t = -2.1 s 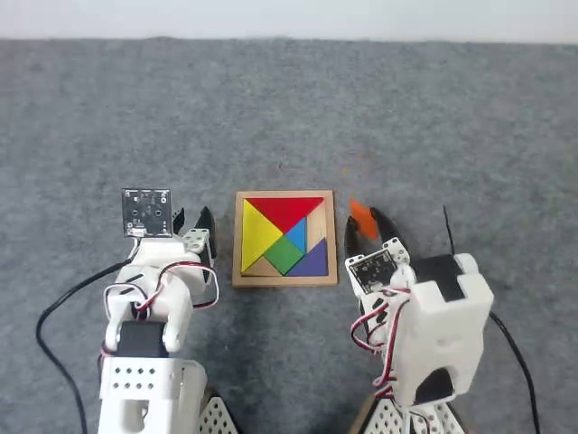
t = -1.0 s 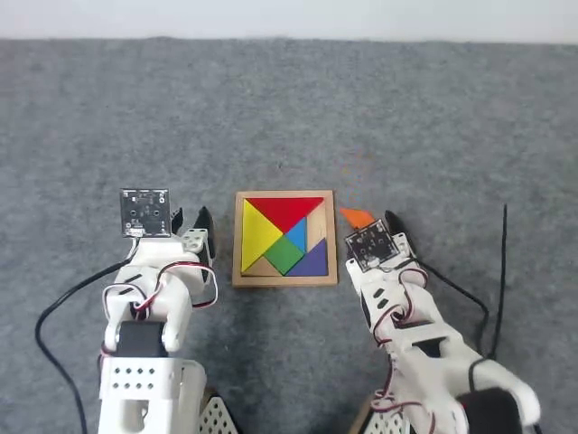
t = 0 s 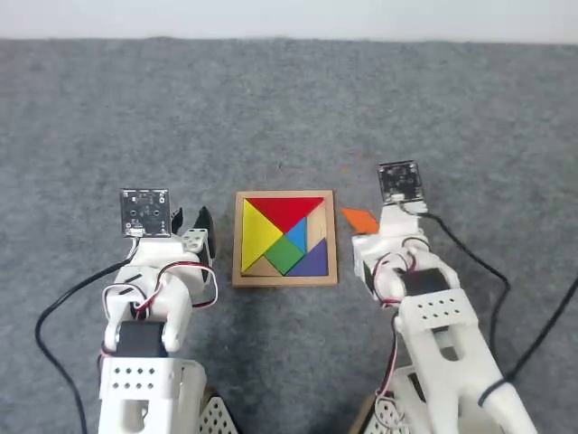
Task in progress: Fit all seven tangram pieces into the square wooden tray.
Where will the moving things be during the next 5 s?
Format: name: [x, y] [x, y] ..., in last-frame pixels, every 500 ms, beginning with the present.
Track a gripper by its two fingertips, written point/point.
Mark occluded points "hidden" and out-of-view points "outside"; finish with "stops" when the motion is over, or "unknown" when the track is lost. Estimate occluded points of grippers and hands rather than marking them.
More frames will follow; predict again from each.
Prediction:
right gripper: [369, 233]/[397, 221] [364, 234]/[389, 219] [359, 235]/[381, 216] [354, 235]/[373, 215] [352, 230]/[368, 212] [359, 233]/[372, 216] [353, 235]/[364, 215] [354, 236]/[364, 216] [356, 239]/[367, 219] [357, 234]/[367, 214] [359, 230]/[369, 211]

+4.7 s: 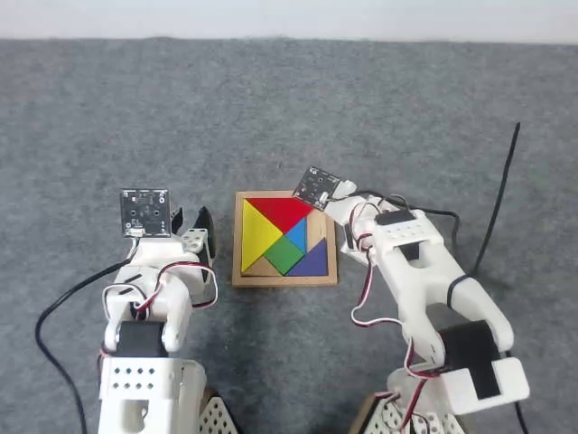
orange parallelogram piece: hidden hidden hidden [372, 220] [370, 219] [335, 225] [313, 221] [308, 226] [315, 227] stops
right gripper: [357, 232]/[367, 212] [360, 228]/[370, 209] [364, 225]/[374, 208] [369, 227]/[380, 211] [364, 222]/[378, 211] [327, 224]/[344, 218] [306, 220]/[322, 217] [299, 222]/[316, 220] [301, 218]/[320, 216] [313, 204]/[326, 201] [311, 213]/[320, 209]

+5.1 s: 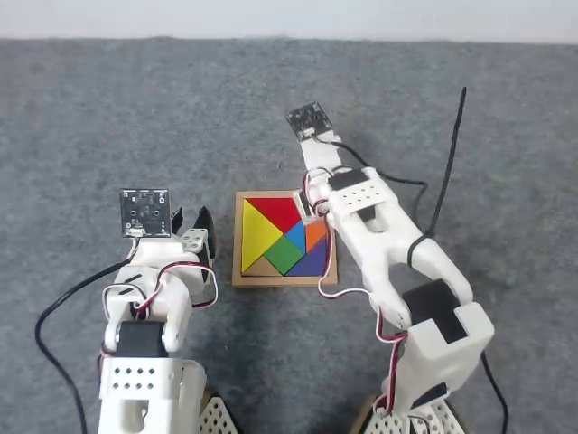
left gripper: [181, 208]/[204, 206] [181, 208]/[204, 206] [182, 211]/[187, 212] [182, 221]/[188, 221] [180, 238]/[185, 239] [183, 251]/[188, 252] [184, 259]/[190, 259] stops
right gripper: [310, 215]/[319, 212] [309, 215]/[315, 212] [321, 218]/[326, 215] [322, 218]/[327, 214] [337, 208]/[342, 205] [371, 204]/[377, 202] [391, 211]/[397, 209] [391, 231]/[397, 229] [392, 245]/[397, 243] stops

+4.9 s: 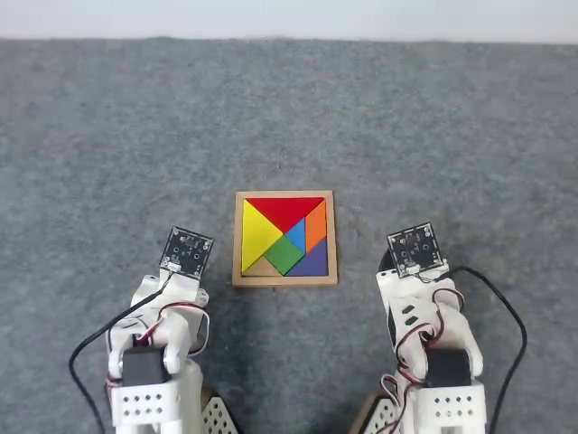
left gripper: [184, 259]/[190, 259] [184, 259]/[190, 259] [184, 259]/[190, 259] [229, 271]/[234, 274] stops
right gripper: [392, 245]/[397, 243] [394, 247]/[399, 245] [396, 284]/[402, 282] stops

